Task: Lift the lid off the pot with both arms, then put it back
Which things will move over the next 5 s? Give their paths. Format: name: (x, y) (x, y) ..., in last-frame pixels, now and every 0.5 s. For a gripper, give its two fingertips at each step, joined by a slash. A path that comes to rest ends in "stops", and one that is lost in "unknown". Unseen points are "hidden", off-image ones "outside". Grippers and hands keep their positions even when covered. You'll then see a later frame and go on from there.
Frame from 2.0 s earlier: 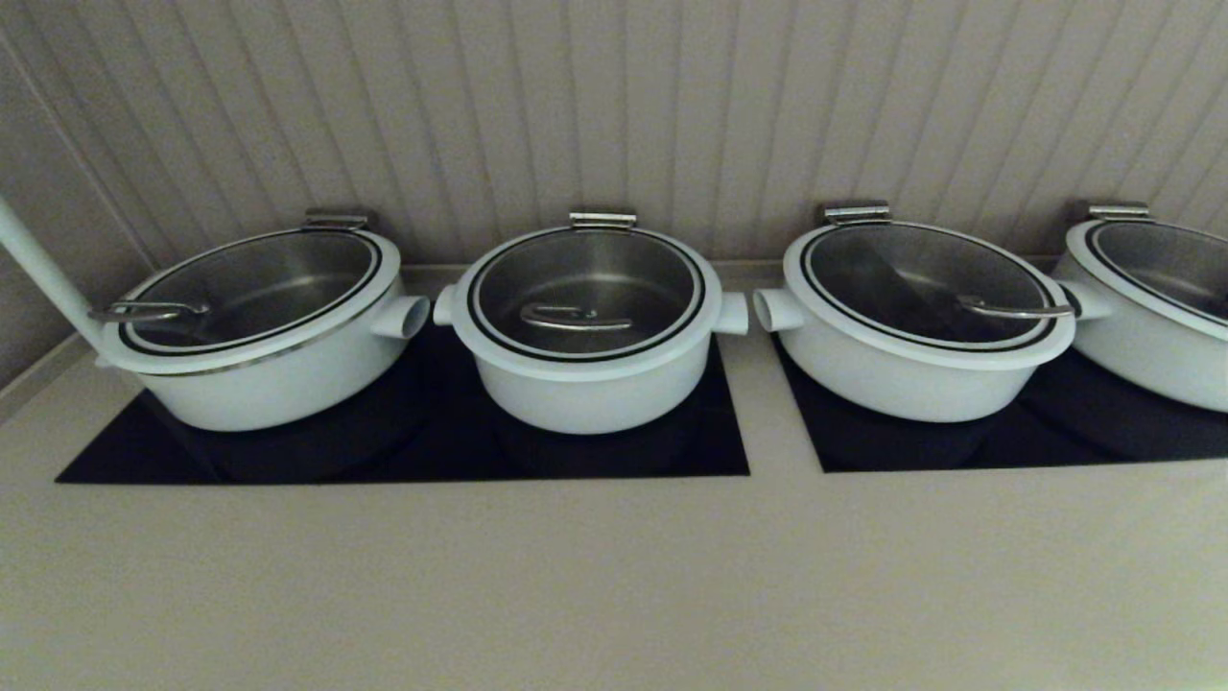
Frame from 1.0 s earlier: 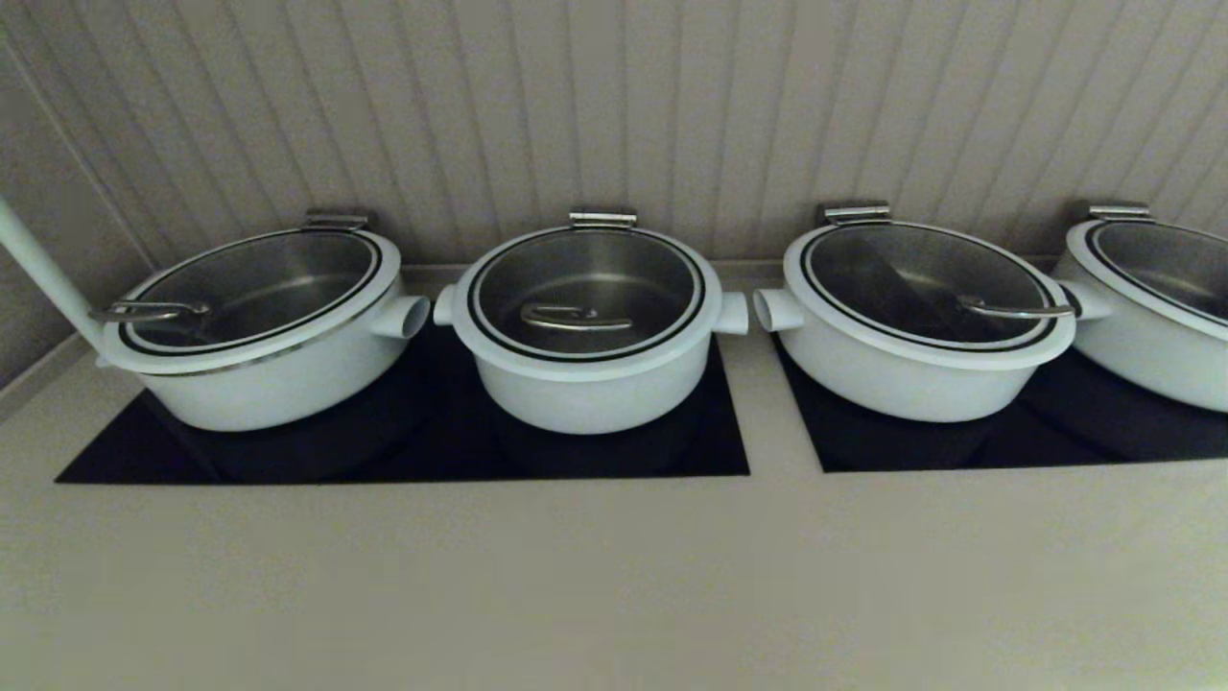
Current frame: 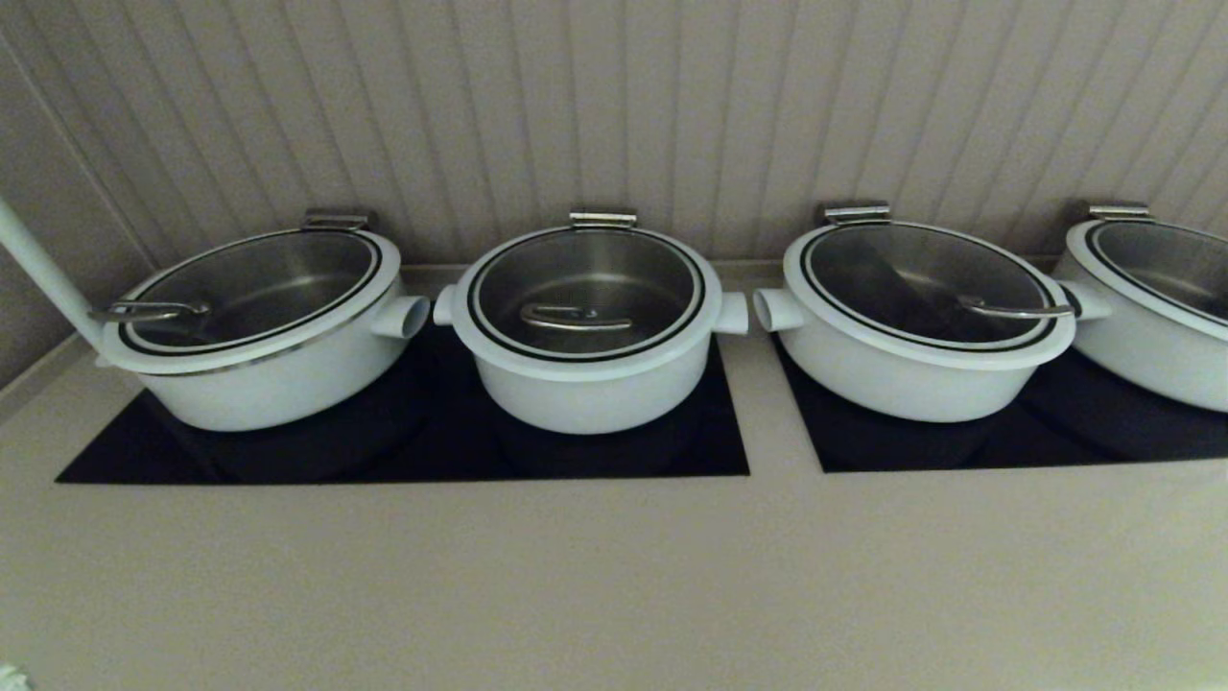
robot's left gripper: outside/(2, 675) (23, 670)/(27, 674) (63, 679)/(66, 684) (127, 659)/(130, 664) (179, 601)/(180, 607) (283, 476)/(285, 480) (342, 438)/(344, 440) (374, 420)/(376, 423) (409, 371)/(411, 373) (474, 366)/(476, 368) (502, 369)/(504, 370)

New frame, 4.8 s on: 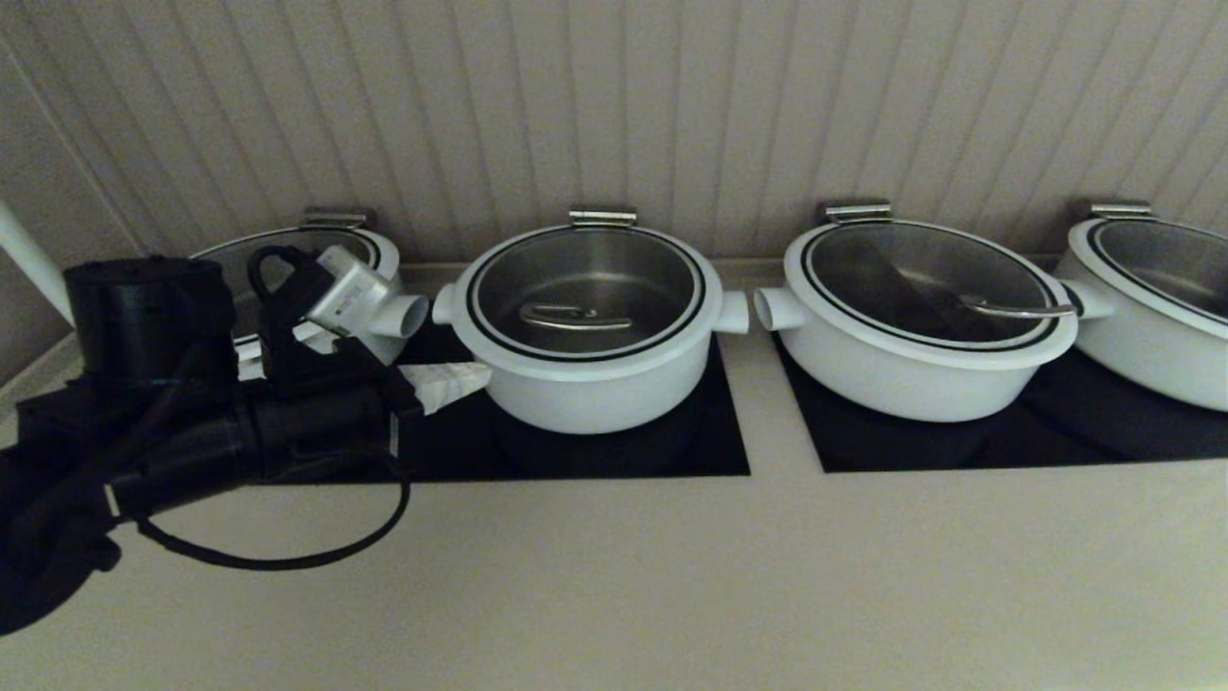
glass pot lid with white rim: (585, 299) (585, 299) (585, 299) (585, 299) (585, 299) (585, 299) (585, 299) (585, 299) (585, 295) (585, 287) (585, 274)
robot's left gripper: (489, 369)/(492, 370) (528, 362)/(530, 364) (551, 368)/(554, 369) (578, 365)/(581, 367) (587, 366)/(589, 368) (589, 346)/(592, 347) (588, 350)/(590, 351) (576, 332)/(578, 333) (565, 308)/(567, 309) (566, 292)/(569, 293) (567, 262)/(569, 263)

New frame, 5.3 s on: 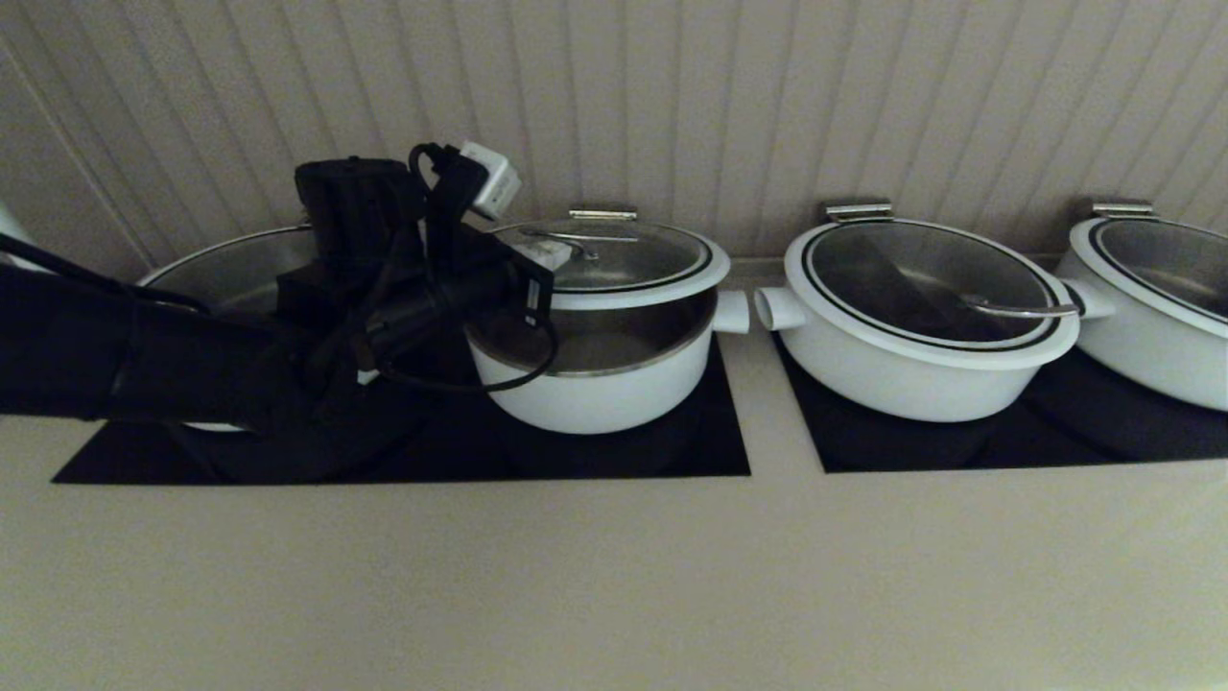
robot's right gripper: outside outside outside (1184, 569)/(1187, 565) (967, 461)/(967, 457) (816, 416)/(816, 412) (737, 362)/(738, 359) (700, 337)/(701, 335) (667, 315)/(669, 313) (638, 291)/(640, 289) (630, 300)/(632, 298)

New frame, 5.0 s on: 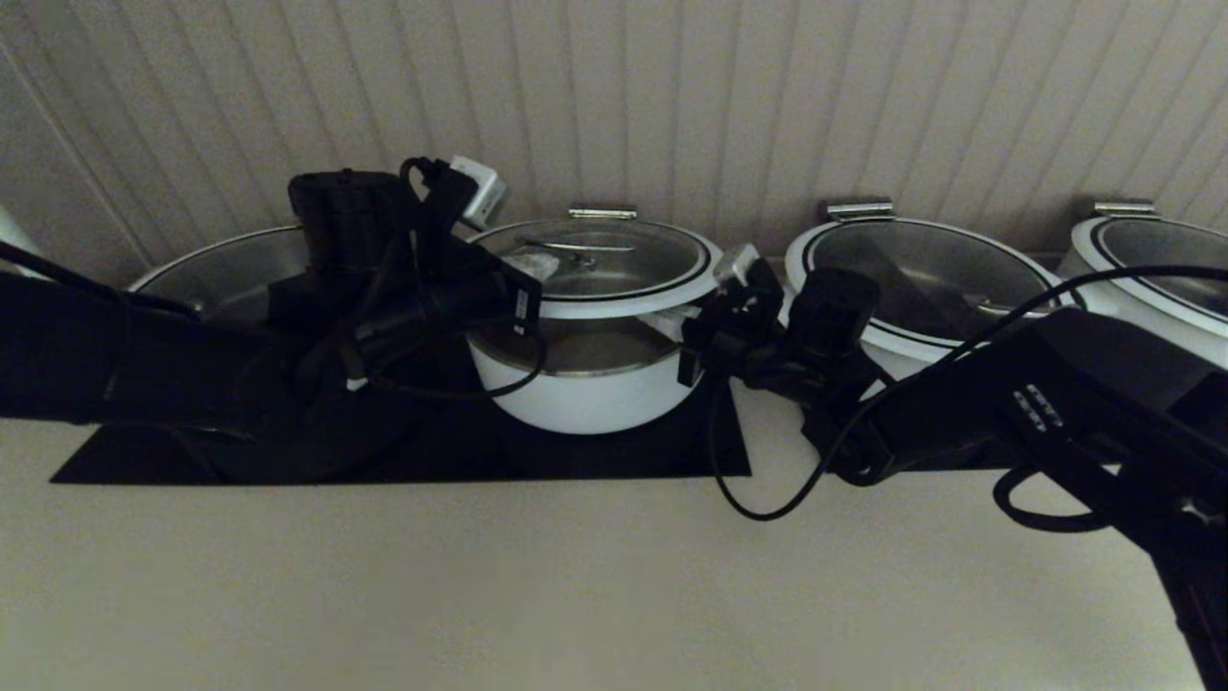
robot's left gripper: (556, 258)/(559, 259) (537, 252)/(539, 253) (499, 275)/(501, 276) (470, 323)/(473, 324) (470, 353)/(472, 355) (512, 332)/(514, 333) (525, 314)/(528, 315) (532, 299)/(535, 300) (532, 292)/(535, 293) stops
robot's right gripper: (630, 300)/(632, 298) (630, 299)/(631, 297) (629, 297)/(631, 295) (628, 281)/(630, 279) (627, 278)/(629, 276) (627, 278)/(629, 276) (627, 278)/(629, 276) (624, 278)/(626, 276) (623, 279)/(624, 277) (633, 308)/(635, 306) (665, 326)/(667, 324)

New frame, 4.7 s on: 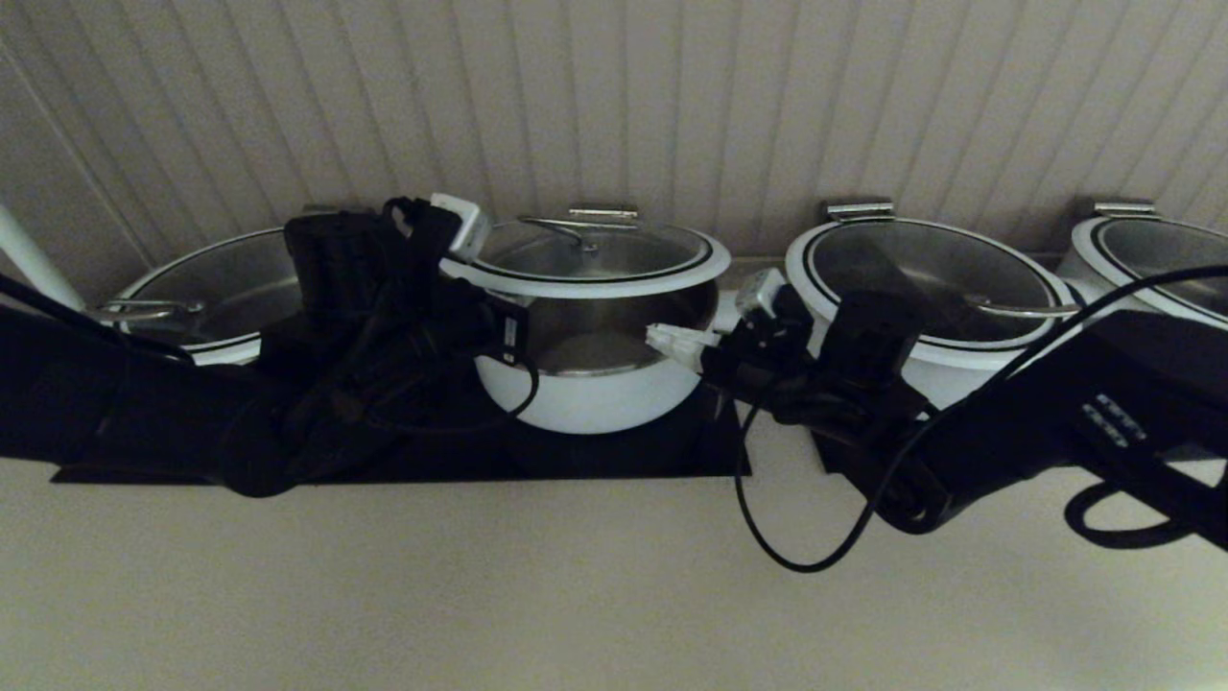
glass pot lid with white rim: (585, 255) (585, 255) (585, 253) (584, 251) (583, 250) (583, 250) (583, 250) (583, 249) (581, 242) (579, 235) (579, 222)
robot's left gripper: (534, 287)/(536, 287) (534, 284)/(537, 285) (532, 280)/(535, 281) (530, 275)/(532, 276) (529, 274)/(532, 275) (530, 274)/(532, 275) (529, 274)/(532, 274) (529, 273)/(532, 274) (527, 269)/(529, 270) (523, 250)/(526, 250) (519, 238)/(522, 238)
robot's right gripper: (645, 327)/(646, 324) (691, 309)/(693, 307) (801, 312)/(804, 309) (931, 364)/(935, 362) (1061, 512)/(1065, 510) (1195, 685)/(1199, 683) outside outside outside outside outside

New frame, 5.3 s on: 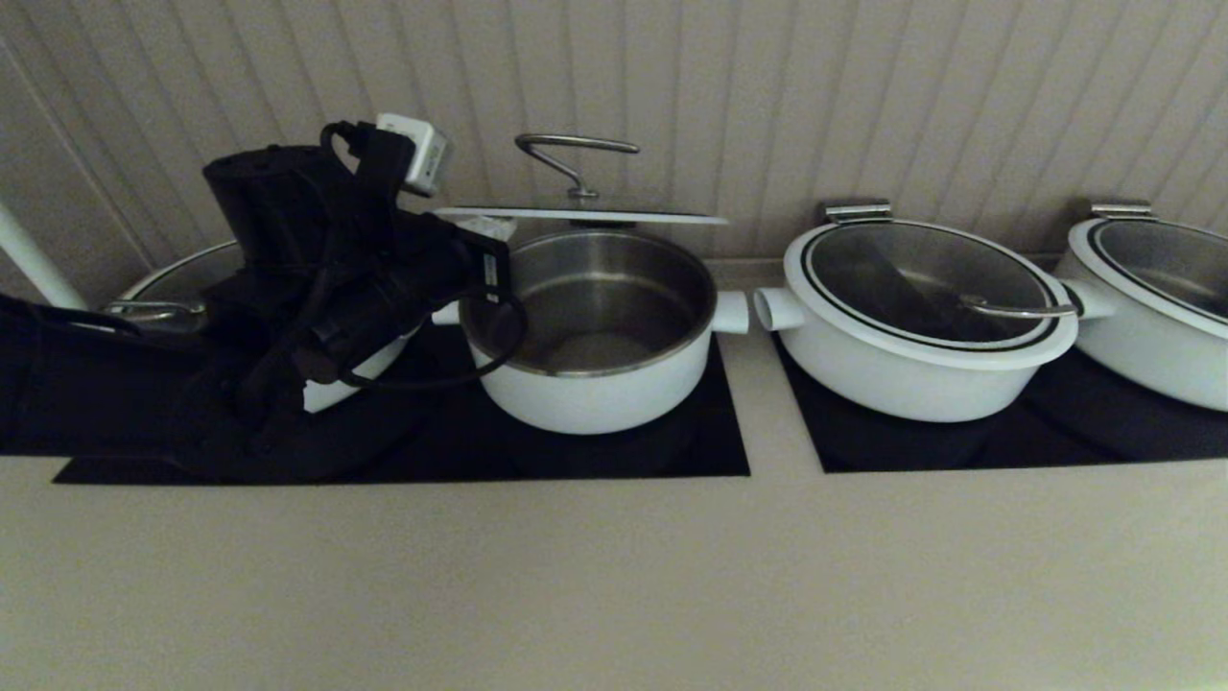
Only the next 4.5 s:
glass pot lid with white rim: (579, 213) (580, 210) (582, 198) (583, 185) (583, 178) (584, 170) (585, 160) stops
robot's left gripper: (510, 215)/(513, 216) (508, 203)/(511, 204) (510, 187)/(513, 188) (510, 165)/(513, 166) (508, 141)/(511, 141) (508, 127)/(511, 127) (508, 111)/(511, 111) (506, 99)/(509, 99) (505, 94)/(509, 94) (503, 110)/(506, 111)

